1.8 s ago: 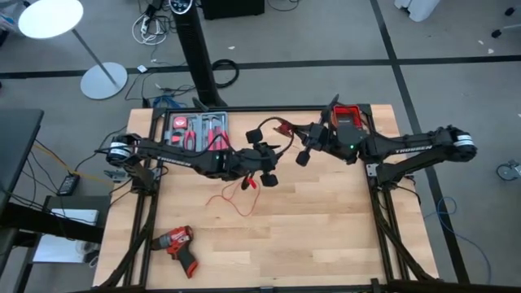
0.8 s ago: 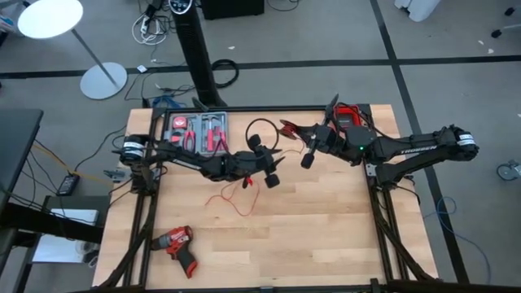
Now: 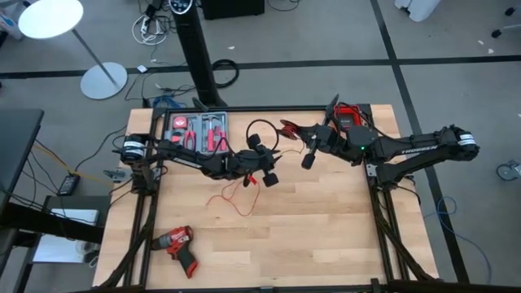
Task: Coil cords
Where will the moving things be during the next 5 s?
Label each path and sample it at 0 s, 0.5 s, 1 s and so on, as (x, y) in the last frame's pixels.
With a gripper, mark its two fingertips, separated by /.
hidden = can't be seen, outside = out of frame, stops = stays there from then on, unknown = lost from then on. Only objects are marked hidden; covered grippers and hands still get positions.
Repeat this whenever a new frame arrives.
red wire spool: (289, 132) (288, 133) (288, 133) (288, 133) (288, 142) (295, 152) (298, 151) (290, 138) (279, 131) (274, 133) (280, 143)
thin red wire: (250, 186) (250, 186) (250, 186) (248, 183) (241, 179) (242, 179) (244, 181) (245, 185) stops
robot's left gripper: (280, 152)/(282, 156) (280, 152)/(282, 155) (281, 152)/(282, 155) (271, 143)/(271, 143) (247, 129)/(247, 129) (245, 127)/(245, 127) (255, 135)/(255, 135) (265, 145)/(266, 145) (273, 157)/(273, 157) (275, 160)/(275, 160) (270, 154)/(270, 154)
robot's right gripper: (291, 128)/(291, 128) (290, 130)/(290, 130) (290, 130)/(290, 130) (290, 131)/(290, 131) (292, 138)/(292, 138) (298, 149)/(298, 149) (306, 150)/(306, 150) (298, 135)/(298, 135) (282, 127)/(282, 127) (277, 129)/(277, 129) (282, 140)/(282, 140)

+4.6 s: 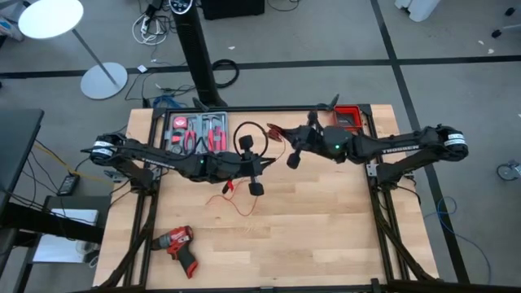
red wire spool: (275, 134) (282, 145) (287, 155) (277, 145) (272, 138) (272, 130) (279, 132) (285, 133) (289, 132) (293, 132) (291, 128)
thin red wire: (247, 186) (243, 189) (243, 189) (243, 190) (243, 190) (245, 188) (245, 188) (246, 188) (249, 184) (256, 173) (268, 190)
robot's left gripper: (275, 160)/(275, 160) (266, 151)/(266, 151) (268, 148)/(268, 148) (272, 146)/(272, 146) (274, 146)/(275, 151) (276, 153)/(277, 158) (280, 163)/(281, 168) (279, 162)/(279, 166) (275, 162)/(275, 166) (281, 152)/(281, 157) (293, 169)/(292, 174)
robot's right gripper: (277, 132)/(277, 132) (284, 142)/(284, 142) (292, 153)/(292, 153) (281, 142)/(281, 142) (277, 137)/(277, 137) (277, 129)/(277, 129) (281, 130)/(281, 130) (291, 132)/(291, 132) (293, 133)/(293, 133) (301, 129)/(301, 129) (299, 123)/(299, 123)

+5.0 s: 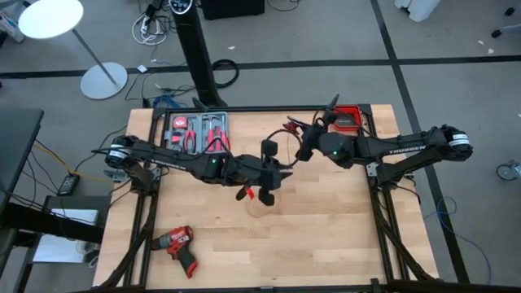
red wire spool: (291, 128) (287, 134) (287, 134) (287, 134) (287, 132) (280, 131) (277, 126) (278, 126) (282, 125) (289, 123) (293, 121)
robot's left gripper: (293, 169)/(292, 174) (293, 179)/(292, 185) (286, 178)/(286, 183) (279, 176)/(279, 176) (282, 170)/(282, 170) (288, 169)/(288, 169) (289, 170)/(289, 170) (284, 158)/(284, 158) (278, 167)/(278, 170) (288, 174)/(287, 178) (282, 175)/(282, 178)
robot's right gripper: (299, 123)/(299, 123) (292, 128)/(292, 128) (293, 128)/(293, 128) (294, 128)/(294, 128) (294, 128)/(294, 128) (287, 126)/(287, 126) (282, 125)/(282, 125) (282, 126)/(282, 126) (292, 121)/(292, 121) (297, 117)/(297, 117) (298, 120)/(298, 120)

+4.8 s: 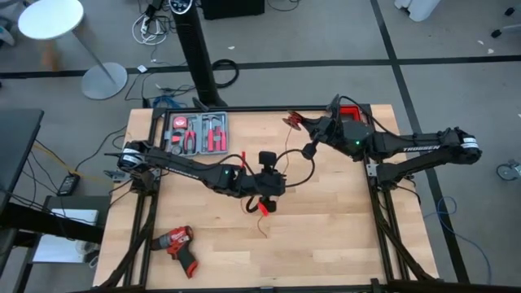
red wire spool: (293, 121) (292, 120) (291, 119) (288, 122) (281, 129) (290, 126) (300, 131) (307, 138) (302, 144) (296, 145) (289, 140)
thin red wire: (267, 191) (268, 189) (270, 187) (270, 186) (268, 188) (268, 188) (269, 190) (271, 194) (278, 196) stops
robot's left gripper: (286, 174)/(285, 178) (280, 175)/(280, 176) (275, 170)/(275, 170) (288, 177)/(288, 177) (285, 178)/(285, 178) (278, 181)/(278, 181) (279, 175)/(279, 181) (267, 148)/(267, 154) (291, 159)/(292, 165) (293, 156)/(294, 162) (293, 153)/(295, 161)
robot's right gripper: (298, 120)/(298, 120) (299, 120)/(299, 120) (299, 120)/(299, 120) (290, 119)/(290, 119) (285, 125)/(285, 125) (297, 122)/(297, 122) (307, 125)/(307, 125) (313, 135)/(313, 135) (309, 136)/(309, 136) (300, 137)/(300, 137) (294, 133)/(294, 133)

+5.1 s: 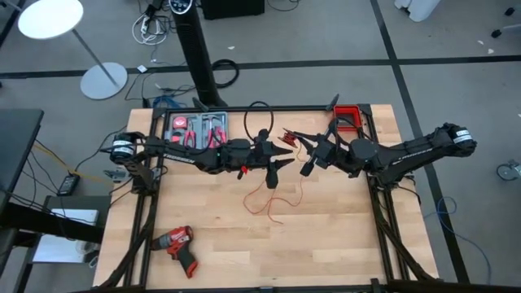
robot's left gripper: (293, 151)/(294, 159) (293, 154)/(295, 161) (294, 151)/(296, 158) (294, 152)/(294, 153) (288, 146)/(288, 146) (278, 139)/(278, 139) (280, 144)/(282, 149) (281, 163)/(282, 168) (288, 160)/(290, 165) (294, 154)/(297, 161) (294, 150)/(297, 157)

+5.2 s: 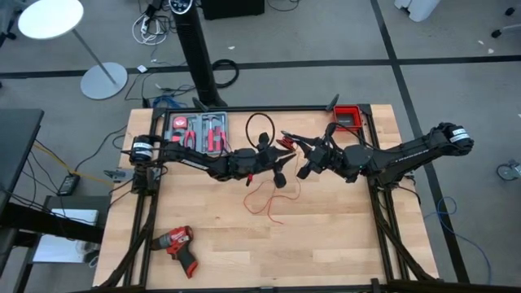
red wire spool: (286, 143) (287, 146) (289, 150) (289, 142) (289, 137) stops
robot's left gripper: (295, 152)/(296, 155) (290, 150)/(290, 150) (276, 136)/(276, 136) (280, 146)/(280, 146) (295, 146)/(295, 146) (297, 149)/(298, 153) (294, 153)/(295, 156) (295, 152)/(295, 153) (292, 162)/(292, 164) (293, 158)/(294, 161) (297, 156)/(298, 161)
robot's right gripper: (293, 136)/(293, 136) (294, 138)/(294, 138) (295, 143)/(295, 143) (297, 134)/(297, 134) (296, 130)/(296, 130) stops

